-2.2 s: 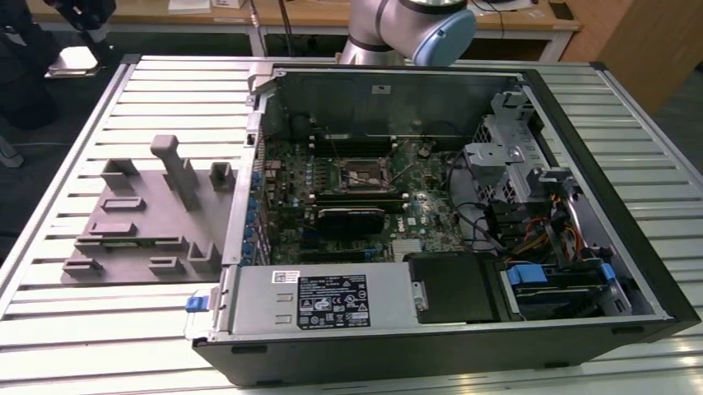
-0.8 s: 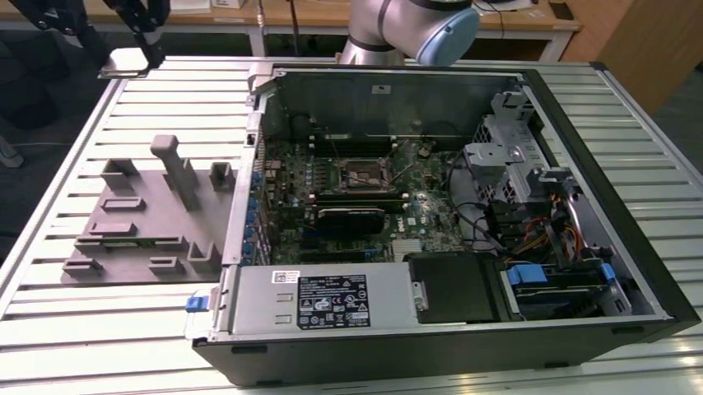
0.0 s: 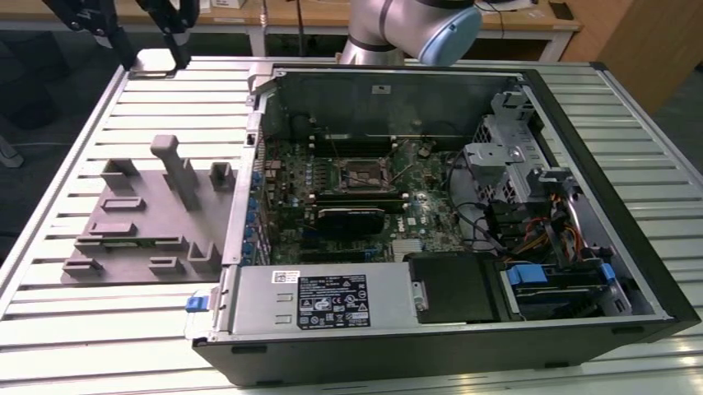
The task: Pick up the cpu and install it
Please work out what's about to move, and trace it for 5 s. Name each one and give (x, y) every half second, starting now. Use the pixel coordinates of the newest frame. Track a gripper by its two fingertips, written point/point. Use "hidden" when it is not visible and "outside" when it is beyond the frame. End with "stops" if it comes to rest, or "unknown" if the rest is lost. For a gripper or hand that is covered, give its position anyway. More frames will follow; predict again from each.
silver square CPU: (153, 63) (169, 63) (183, 63) (200, 64) (218, 64) (236, 64) (254, 65) (271, 66) (285, 67) (301, 69) (317, 71)
gripper: (182, 64)/(138, 66) (197, 65)/(153, 66) (211, 65)/(167, 66) (224, 65)/(181, 66) (241, 66)/(197, 67) (259, 67)/(215, 67) (277, 68)/(234, 68) (293, 69)/(251, 69) (309, 71)/(267, 71) (325, 72)/(283, 72) (339, 74)/(297, 74)

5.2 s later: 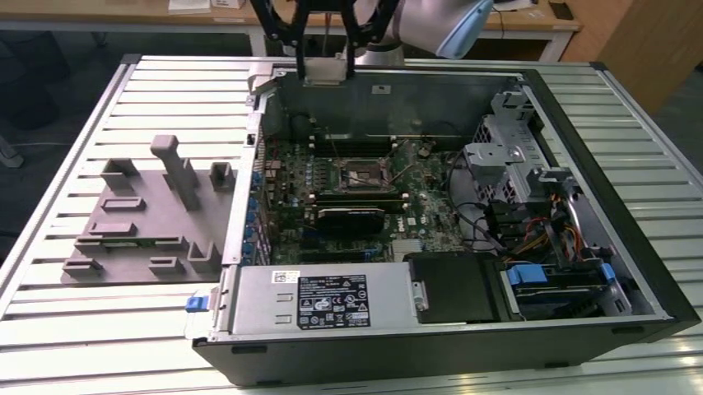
silver square CPU: (324, 71) (337, 74) (346, 80) (354, 87) (359, 94) (362, 100) (363, 106) (364, 112) (364, 118) (364, 124) (362, 129)
gripper: (344, 75)/(303, 74) (357, 77)/(317, 76) (366, 83)/(326, 83) (372, 90)/(333, 89) (378, 97)/(340, 96) (383, 103)/(345, 102) (383, 109)/(346, 109) (382, 115)/(346, 115) (382, 121)/(346, 120) (381, 127)/(345, 126) (380, 132)/(345, 131)

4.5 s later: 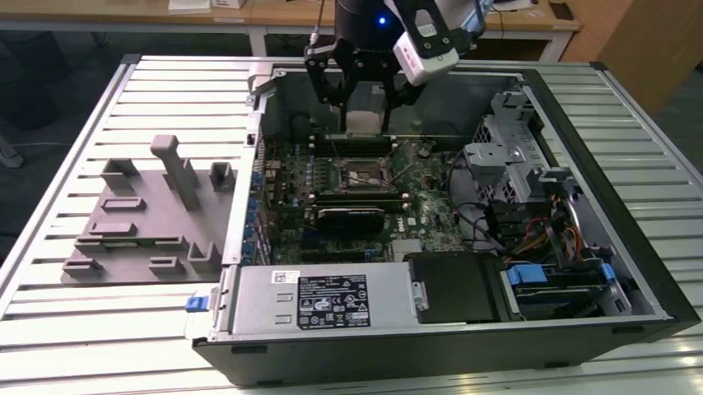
silver square CPU: (364, 124) (362, 129) (362, 134) (361, 138) stops
gripper: (381, 127)/(345, 126) (380, 132)/(345, 131) (379, 137)/(345, 136) (378, 140)/(344, 140) stops

